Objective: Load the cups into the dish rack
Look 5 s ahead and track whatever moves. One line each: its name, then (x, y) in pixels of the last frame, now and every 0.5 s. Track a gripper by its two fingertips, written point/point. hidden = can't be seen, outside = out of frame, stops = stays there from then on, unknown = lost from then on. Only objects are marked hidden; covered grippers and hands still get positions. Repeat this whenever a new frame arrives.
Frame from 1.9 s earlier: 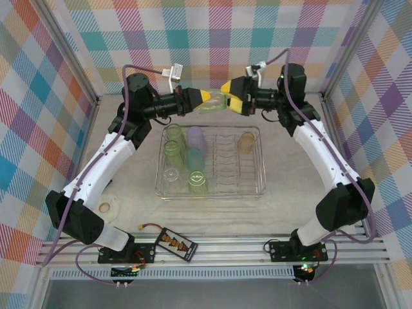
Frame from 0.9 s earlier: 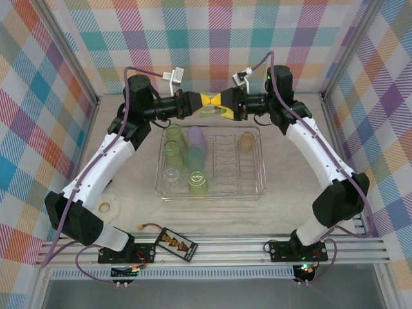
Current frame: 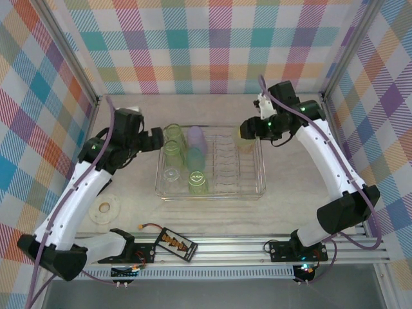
small light green translucent cup: (243, 138) (245, 147) (248, 156) stops
robot's left gripper: (129, 138)/(156, 135) (113, 160)/(139, 152) (113, 162)/(138, 152) (117, 162)/(141, 152) (117, 162)/(141, 153) (105, 159)/(129, 150) (85, 157)/(102, 147) (94, 153)/(106, 146) (98, 154)/(109, 147) (103, 151)/(109, 147) (108, 150)/(108, 149)
robot's right gripper: (242, 135)/(255, 135) (247, 155)/(260, 151) (246, 157)/(259, 151) (244, 157)/(255, 151) (240, 160)/(255, 149) (236, 146)/(254, 137) (231, 143)/(250, 138) (228, 145)/(247, 141) (227, 144)/(245, 140) (227, 144)/(245, 140) (229, 142)/(248, 139)

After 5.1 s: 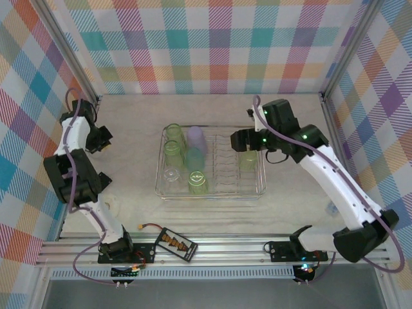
small clear cup: (104, 151) (134, 123) (200, 106) (213, 101) (217, 102) (218, 105) (219, 108) (219, 109) (217, 114) (228, 132) (243, 153)
robot's left gripper: (107, 147)/(107, 147) (140, 115)/(140, 114) (201, 101)/(202, 101) (211, 98)/(212, 98) (215, 100)/(215, 100) (217, 104)/(217, 104) (217, 106)/(217, 105) (217, 105)/(217, 105) (209, 119)/(216, 107) (167, 142)/(188, 135) (133, 143)/(159, 140)
robot's right gripper: (233, 141)/(252, 137) (262, 135)/(283, 136) (231, 115)/(239, 123) (220, 108)/(225, 114) (216, 106)/(221, 113) (216, 104)/(221, 110) (216, 108)/(221, 113) (217, 112)/(221, 116) (221, 118)/(227, 120) (243, 136)/(255, 136) (247, 164)/(261, 160)

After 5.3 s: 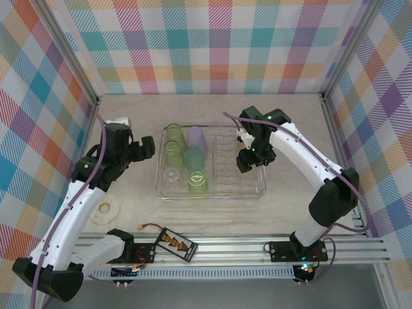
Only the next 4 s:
robot's left gripper: (120, 146)/(147, 142) (118, 152)/(145, 147) (120, 155)/(146, 149) (120, 156)/(146, 151) (116, 164)/(141, 159) (105, 172)/(127, 160) (113, 168)/(135, 160) (126, 152)/(148, 150) (131, 157)/(152, 155)
robot's right gripper: (245, 170)/(259, 165) (247, 179)/(260, 172) (245, 183)/(259, 172) (242, 182)/(259, 169) (275, 156)/(301, 153) (280, 156)/(302, 159) (274, 152)/(296, 154) stops

